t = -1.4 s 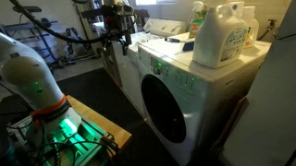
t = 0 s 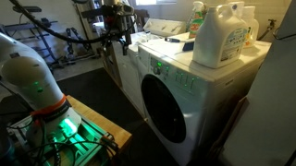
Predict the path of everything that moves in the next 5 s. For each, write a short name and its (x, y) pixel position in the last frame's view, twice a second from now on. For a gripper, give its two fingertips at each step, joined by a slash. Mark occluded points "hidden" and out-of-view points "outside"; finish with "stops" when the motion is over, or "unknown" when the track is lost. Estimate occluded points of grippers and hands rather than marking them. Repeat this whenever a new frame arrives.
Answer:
gripper: (125, 56)/(110, 56) (125, 56)/(110, 56) (123, 56)/(108, 56) (122, 63)/(112, 61) (132, 66)/(129, 66) (135, 66)/(135, 66) (136, 68)/(136, 68) (141, 70)/(141, 70) (146, 70)/(146, 70) (149, 70)/(149, 70) (151, 69)/(151, 69)

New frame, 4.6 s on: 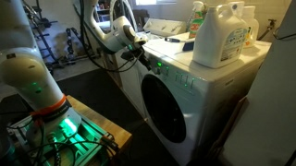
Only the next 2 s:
gripper: (150, 70)/(150, 70) (151, 70)/(151, 70) (149, 74)/(148, 74) (139, 78)/(137, 76) (144, 64)/(136, 59)

